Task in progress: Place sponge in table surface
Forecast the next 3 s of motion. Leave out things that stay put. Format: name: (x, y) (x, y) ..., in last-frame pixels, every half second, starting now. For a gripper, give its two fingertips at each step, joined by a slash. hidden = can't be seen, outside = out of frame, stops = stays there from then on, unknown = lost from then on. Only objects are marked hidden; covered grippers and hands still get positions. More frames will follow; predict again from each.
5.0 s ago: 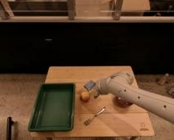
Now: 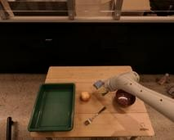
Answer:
blue-gray sponge: (101, 87) (101, 89) (101, 90) (101, 92) stops
robot's right gripper: (101, 86)/(102, 85) (101, 88)/(102, 87) (99, 91)/(102, 87) (97, 95)/(103, 84) (98, 96)/(104, 83) (98, 94)/(104, 80) (100, 92)/(105, 78)

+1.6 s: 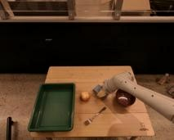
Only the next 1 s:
robot's right gripper: (97, 96)/(104, 83) (97, 96)/(104, 82) (99, 94)/(105, 80)

